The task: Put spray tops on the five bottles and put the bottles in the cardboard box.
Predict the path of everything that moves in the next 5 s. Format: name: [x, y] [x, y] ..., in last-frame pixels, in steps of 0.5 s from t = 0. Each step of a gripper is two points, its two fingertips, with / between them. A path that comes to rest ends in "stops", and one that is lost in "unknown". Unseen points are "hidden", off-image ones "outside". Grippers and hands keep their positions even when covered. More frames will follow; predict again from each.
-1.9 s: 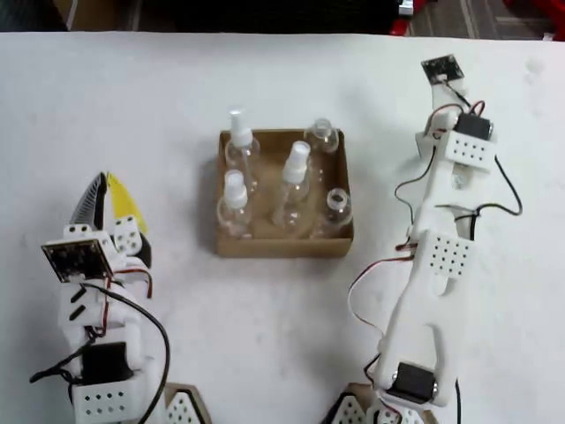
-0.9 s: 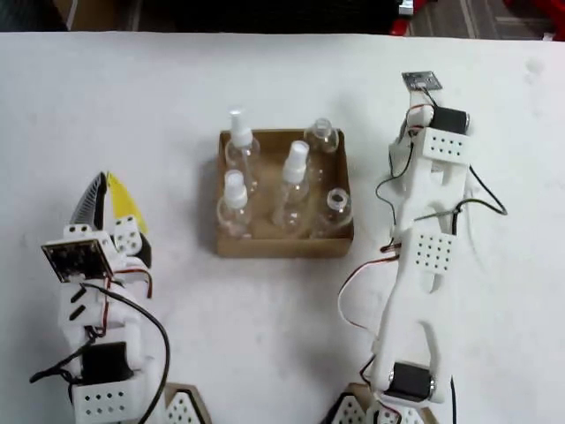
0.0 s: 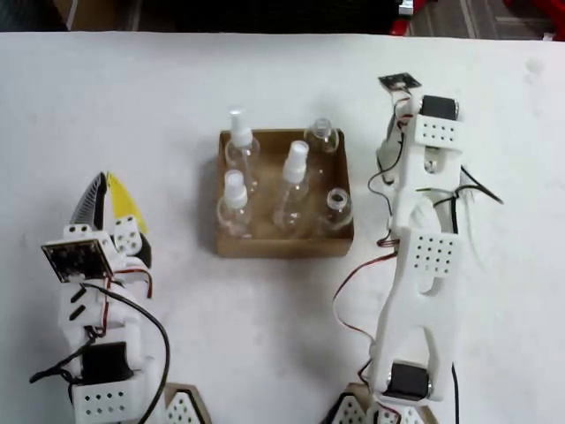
white spray top with tube: hidden hidden hidden hidden hidden hidden [379, 41] [364, 49] [340, 64] [340, 65] [355, 56]
right gripper: [406, 185]/[432, 178] [410, 187]/[431, 180] [414, 188]/[430, 182] [418, 189]/[429, 185] [419, 154]/[435, 149] [403, 104]/[424, 99] [375, 45]/[403, 41] [349, 29]/[378, 25] [325, 42]/[349, 37] [327, 44]/[349, 39] [344, 37]/[365, 34]

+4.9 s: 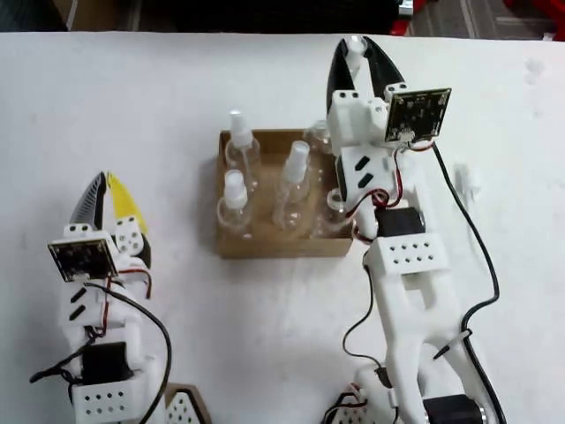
white spray top with tube: [354, 58] [357, 49] [352, 49] [348, 53] [345, 62] [343, 61] [343, 54] [341, 58] [346, 62] [341, 80] [335, 105]
right gripper: [343, 39]/[365, 36] [345, 29]/[368, 26] [340, 30]/[364, 26] [337, 33]/[359, 30] [333, 42]/[354, 39] [332, 41]/[353, 38] [330, 34]/[354, 31] [329, 38]/[351, 35] [335, 41]/[356, 39] [330, 59]/[349, 57] [325, 85]/[343, 83]

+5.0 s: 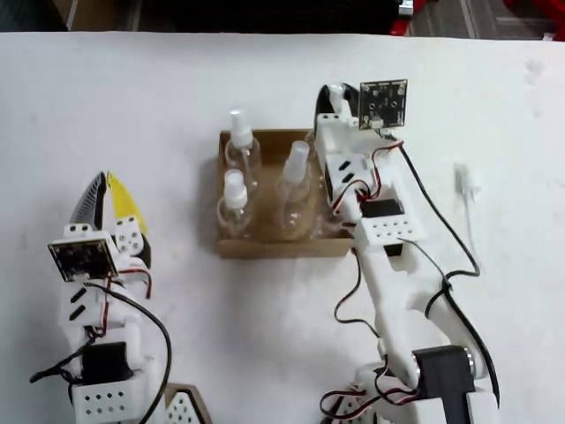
white spray top with tube: [335, 105] hidden hidden hidden hidden [326, 128] stops
left gripper: [103, 171]/[109, 171] [103, 171]/[109, 171] [103, 171]/[109, 171] [103, 171]/[109, 171] [103, 171]/[109, 171] [89, 174]/[95, 174] stops
right gripper: [325, 85]/[343, 83] [329, 87]/[360, 85] [332, 79]/[363, 76] [335, 71]/[367, 68] [338, 63]/[370, 59] [391, 113]/[424, 112] [420, 133]/[452, 135] [442, 146]/[473, 149] [464, 159]/[494, 164] [458, 174]/[486, 175] [454, 184]/[481, 182]

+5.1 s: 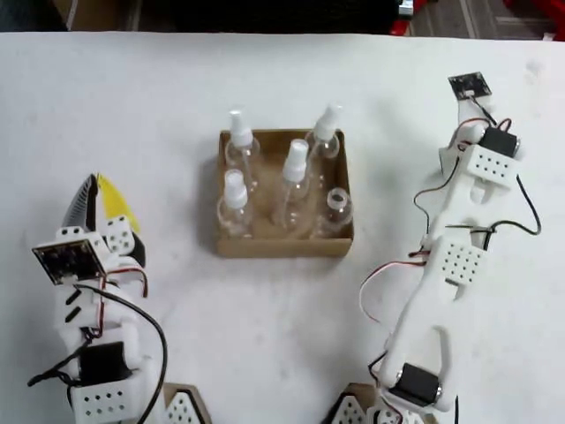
left gripper: [93, 174]/[98, 173] [93, 174]/[98, 173] [93, 174]/[98, 173] [100, 172]/[105, 172] [105, 171]/[110, 171] stops
right gripper: [453, 186]/[480, 184] [475, 187]/[501, 182] [494, 200]/[518, 193] [471, 219]/[489, 202] [446, 208]/[465, 188] [444, 188]/[463, 169] [468, 198]/[475, 174] [466, 208]/[473, 184] [468, 214]/[474, 192] [467, 211]/[473, 194] [466, 209]/[470, 194]

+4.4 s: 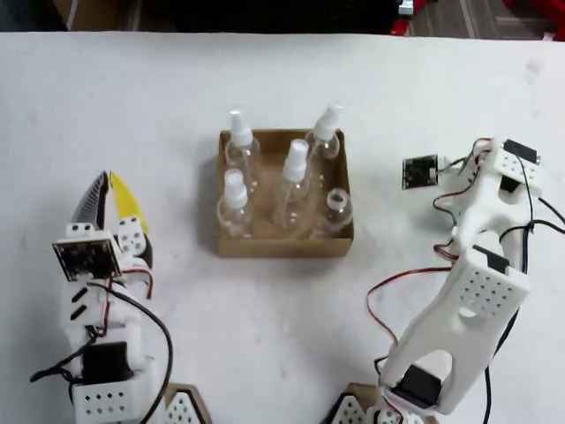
white spray top with tube: hidden hidden hidden hidden hidden hidden hidden [427, 94] [434, 103] [435, 111] [434, 129]
right gripper: [468, 212]/[473, 194] [466, 209]/[471, 194] [464, 206]/[468, 194] [462, 200]/[467, 189] [461, 180]/[468, 168] [452, 144]/[466, 131] [438, 104]/[459, 92] [413, 70]/[444, 68] [441, 77]/[471, 85] [450, 86]/[480, 96] [454, 107]/[482, 118]

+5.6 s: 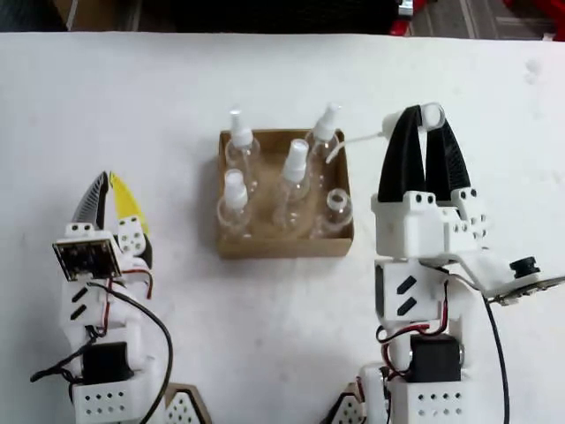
white spray top with tube: [403, 126] [393, 141] [387, 139] [382, 137] [375, 146] [359, 166] [346, 180] [341, 186] [343, 188] [342, 187] [339, 185]
right gripper: [418, 105]/[441, 115] [403, 118]/[428, 126] [393, 114]/[418, 122] [381, 111]/[405, 117] [372, 123]/[395, 128] [353, 147]/[375, 150] [336, 165]/[358, 164] [332, 170]/[358, 169] [335, 173]/[371, 174] [337, 175]/[375, 173] [340, 172]/[380, 168]

